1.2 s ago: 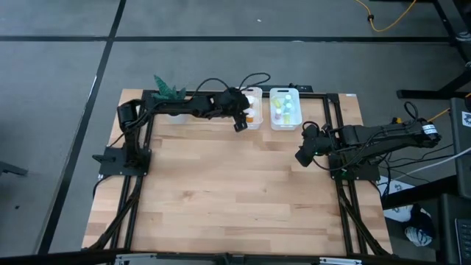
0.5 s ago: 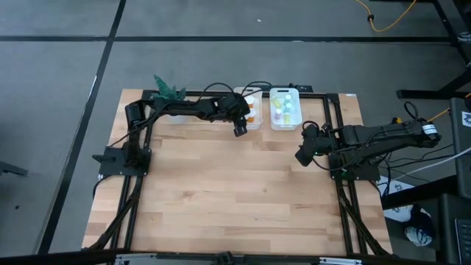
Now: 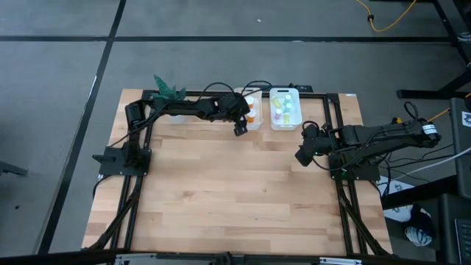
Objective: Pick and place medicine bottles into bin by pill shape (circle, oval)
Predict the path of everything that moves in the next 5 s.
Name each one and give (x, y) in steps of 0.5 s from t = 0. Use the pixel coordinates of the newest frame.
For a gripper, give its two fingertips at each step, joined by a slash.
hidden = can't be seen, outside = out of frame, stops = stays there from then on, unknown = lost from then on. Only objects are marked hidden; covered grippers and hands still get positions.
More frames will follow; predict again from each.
robot's left gripper: (243, 111)/(247, 121) (235, 102)/(239, 114) (196, 113)/(201, 126) (183, 119)/(188, 130) (182, 125)/(186, 135) (185, 128)/(189, 138) stops
robot's right gripper: (300, 146)/(307, 139) (300, 146)/(307, 139) (300, 147)/(307, 140) (300, 147)/(307, 140) (300, 147)/(306, 140) (300, 147)/(306, 139) (292, 148)/(297, 139) (297, 165)/(294, 155) (299, 169)/(296, 158) stops

